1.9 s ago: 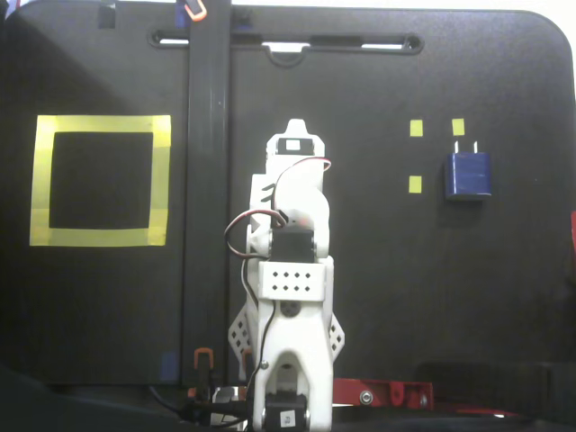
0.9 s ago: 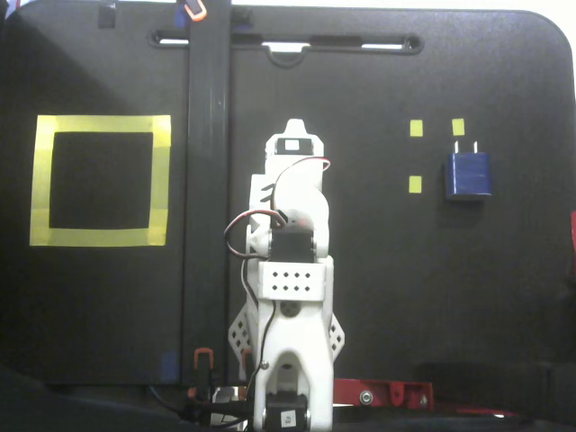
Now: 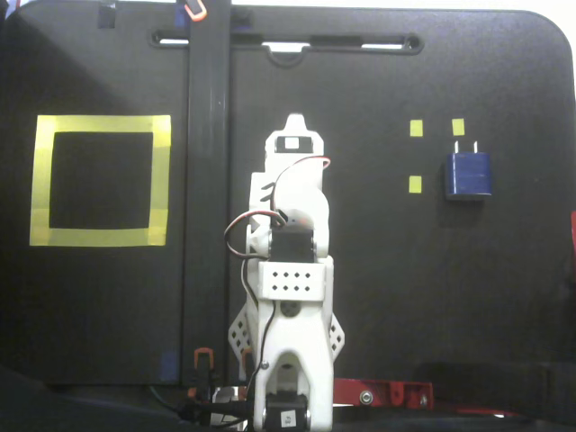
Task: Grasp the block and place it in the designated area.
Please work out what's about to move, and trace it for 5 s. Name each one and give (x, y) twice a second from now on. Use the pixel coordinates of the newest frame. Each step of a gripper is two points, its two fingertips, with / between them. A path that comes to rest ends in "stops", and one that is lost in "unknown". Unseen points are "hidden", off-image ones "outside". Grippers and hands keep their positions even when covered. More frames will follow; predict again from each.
gripper: (296, 111)/(296, 111) (299, 57)/(299, 57) (300, 39)/(300, 39) (370, 56)/(370, 56) (458, 103)/(458, 103) (492, 129)/(492, 129) (508, 105)/(508, 105) (526, 90)/(526, 90) (498, 124)/(498, 124) (479, 156)/(479, 156) (494, 155)/(494, 155)

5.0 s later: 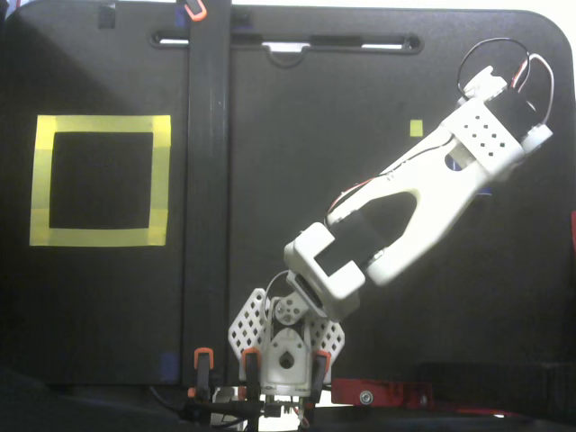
gripper: (494, 155)/(494, 155) (503, 147)/(503, 147) (498, 152)/(498, 152) (505, 150)/(471, 149) (518, 156)/(451, 155) (514, 161)/(449, 160) (514, 167)/(452, 167) (503, 175)/(443, 174) (500, 173)/(440, 174) (500, 174)/(459, 174) (500, 174)/(459, 174)

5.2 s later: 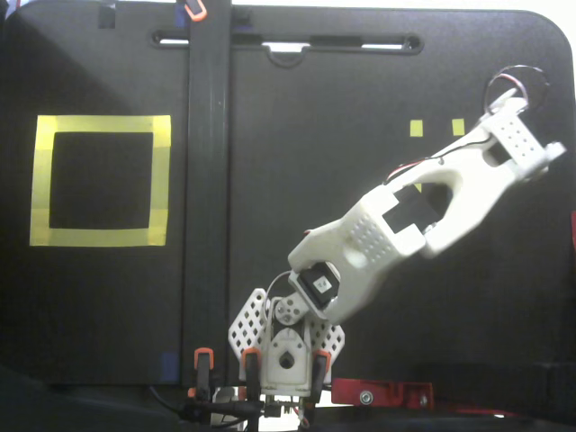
blue charger block: hidden hidden (508, 143) (493, 129) (413, 104) (333, 80) (243, 92) (147, 128) (117, 151) (109, 161) (107, 168)
gripper: (498, 175)/(457, 175) (516, 160)/(473, 159) (518, 159)/(473, 158) (509, 150)/(464, 147) (454, 106)/(410, 100) (348, 68)/(304, 60) (243, 80)/(199, 73) (166, 121)/(121, 118) (138, 144)/(92, 143) (129, 149)/(84, 148) (130, 162)/(89, 162)

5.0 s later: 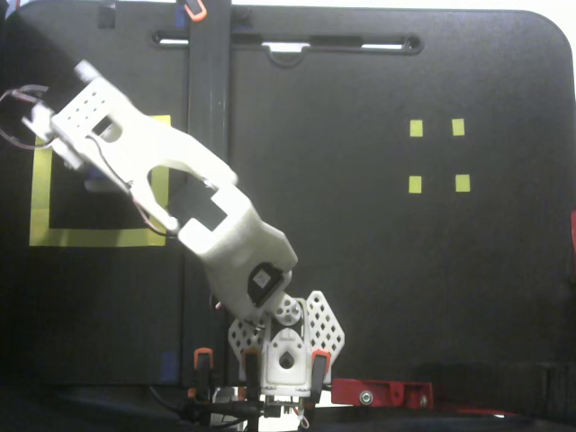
blue charger block: (107, 168) (112, 176) stops
gripper: (130, 162)/(89, 162) (136, 174)/(97, 175) (136, 175)/(97, 176) (140, 180)/(76, 185) (139, 181)/(75, 187) (134, 164)/(64, 166) (135, 150)/(60, 150) (137, 151)/(116, 151) (131, 145)/(131, 145) (123, 136)/(123, 136) (140, 129)/(140, 129)

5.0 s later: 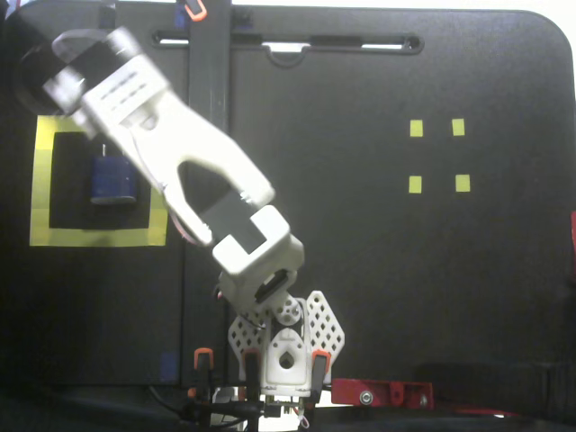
gripper: (140, 129)/(140, 129) (242, 80)/(242, 80) (314, 64)/(314, 64) (333, 9)/(333, 9) (332, 11)/(332, 11) (321, 36)/(321, 36) (310, 77)/(310, 77) (300, 117)/(300, 117) stops

